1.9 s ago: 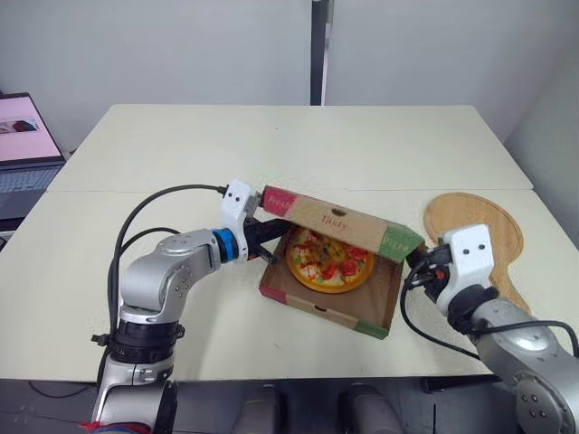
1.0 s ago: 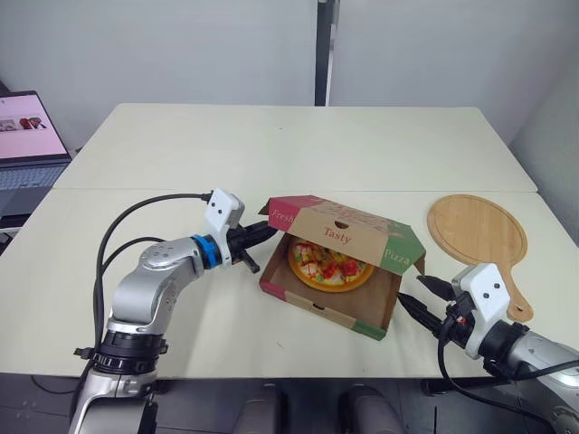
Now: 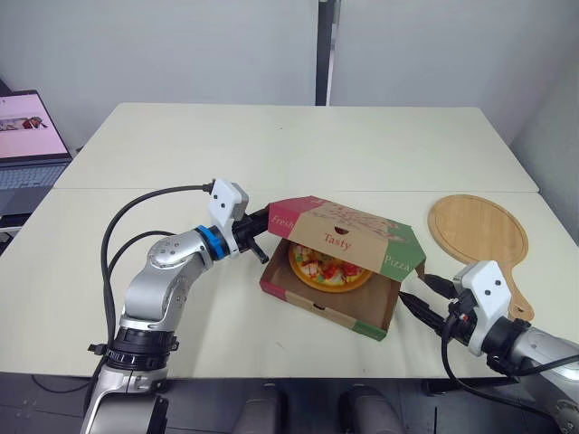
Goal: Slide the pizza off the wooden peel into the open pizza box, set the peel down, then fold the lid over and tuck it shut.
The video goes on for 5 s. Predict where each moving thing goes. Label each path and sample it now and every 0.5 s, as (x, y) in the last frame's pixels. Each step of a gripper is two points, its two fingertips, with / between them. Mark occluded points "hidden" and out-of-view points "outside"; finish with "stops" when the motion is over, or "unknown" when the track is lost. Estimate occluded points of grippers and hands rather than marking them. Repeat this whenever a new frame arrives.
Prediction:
left gripper: (282, 214)/(279, 210) (281, 224)/(278, 218) (280, 234)/(277, 227) (276, 242)/(272, 232) (262, 246)/(252, 226) (300, 236)/(296, 229) (309, 244)/(308, 241) (310, 252)/(309, 249) (312, 256)/(310, 252) (313, 253)/(312, 249) (315, 249)/(314, 246)
right gripper: (397, 291)/(417, 275) (393, 280)/(406, 269) (389, 270)/(396, 263) (386, 262)/(388, 258) (388, 264)/(390, 261) (389, 264)/(391, 261) (426, 290)/(428, 288) (399, 301)/(401, 297) (395, 307)/(397, 304) (380, 311)/(391, 288) (365, 315)/(384, 272)

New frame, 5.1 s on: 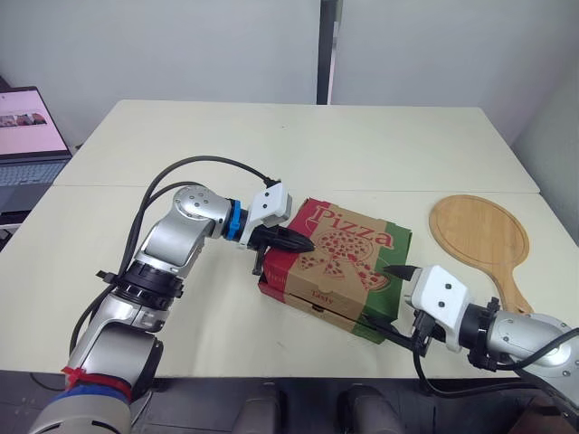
left gripper: (315, 249)/(314, 245) (315, 258)/(313, 255) (312, 265)/(310, 262) (296, 263)/(294, 259) (280, 260)/(279, 257) (274, 259)/(273, 256) (281, 261)/(281, 257) (286, 262)/(285, 259) (279, 264)/(278, 260) (272, 265)/(271, 261) (279, 271)/(278, 268)
right gripper: (362, 316)/(383, 269) (360, 315)/(383, 269) (355, 311)/(378, 270) (341, 297)/(356, 271) (326, 284)/(333, 272) (317, 277)/(319, 274) (317, 282)/(319, 278) (326, 283)/(327, 280) (370, 275)/(372, 272) (415, 267)/(417, 265) (384, 276)/(385, 273)

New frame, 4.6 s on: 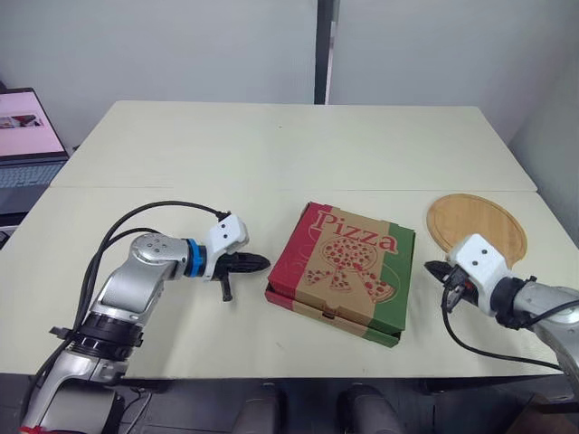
cardboard pizza box: (342, 272) (342, 273) (343, 273) (341, 274) (343, 274) (345, 274) (344, 269) (350, 266) stops
left gripper: (271, 265)/(270, 261) (282, 273)/(280, 269) (291, 281)/(289, 277) (290, 284)/(289, 280) (275, 273)/(274, 269) (260, 262)/(259, 259) (274, 284)/(273, 281) (281, 292)/(280, 289) (271, 292)/(270, 289) (249, 292)/(248, 289) (234, 292)/(233, 289)
right gripper: (424, 266)/(426, 263) (374, 278)/(375, 275) (332, 289)/(334, 285) (336, 286)/(338, 282) (364, 269)/(366, 265) (392, 251)/(394, 248) (413, 256)/(415, 254) (408, 247)/(411, 244) (394, 255)/(396, 252) (368, 273)/(370, 269) (347, 287)/(348, 283)

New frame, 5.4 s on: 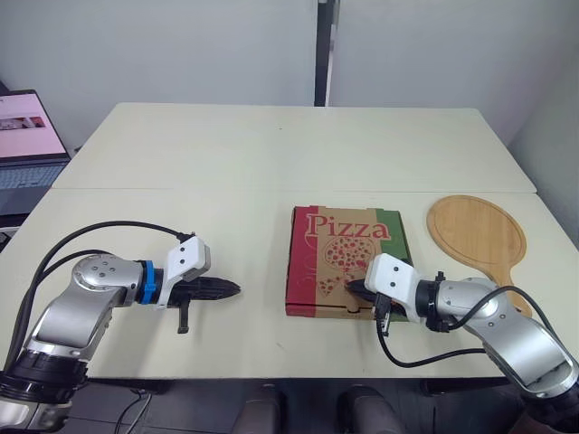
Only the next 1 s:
left gripper: (241, 290)/(240, 288) (237, 278)/(236, 275) (228, 259)/(226, 255)
right gripper: (344, 288)/(346, 284) (360, 276)/(362, 273) (388, 258)/(390, 254)

